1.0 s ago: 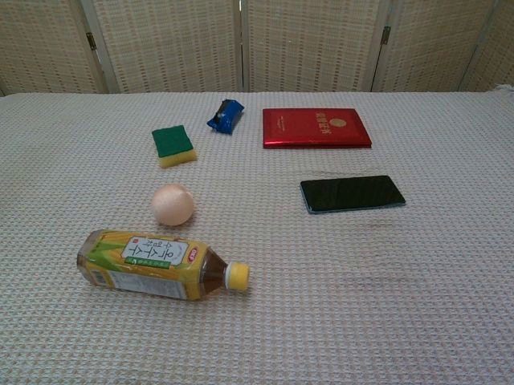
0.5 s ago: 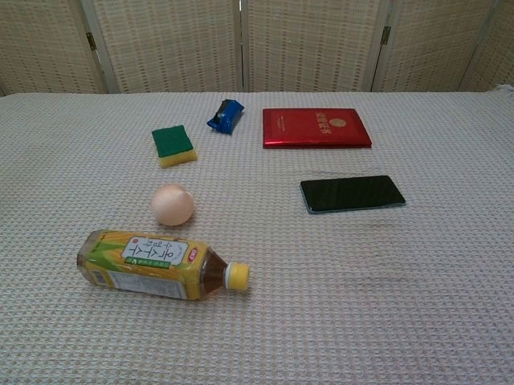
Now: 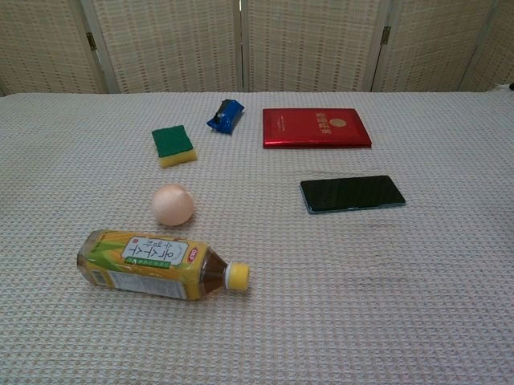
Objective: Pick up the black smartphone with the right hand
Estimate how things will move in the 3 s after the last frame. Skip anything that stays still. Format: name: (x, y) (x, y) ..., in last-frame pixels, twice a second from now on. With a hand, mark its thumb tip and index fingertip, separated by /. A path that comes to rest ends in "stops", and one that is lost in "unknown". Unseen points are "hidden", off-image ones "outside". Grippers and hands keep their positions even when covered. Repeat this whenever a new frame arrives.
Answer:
robot hand: outside (415, 197)/(381, 137) (377, 202)/(348, 162) (369, 211)/(348, 175) (364, 210)/(347, 179) (359, 195)/(346, 180) (368, 184)/(354, 169)

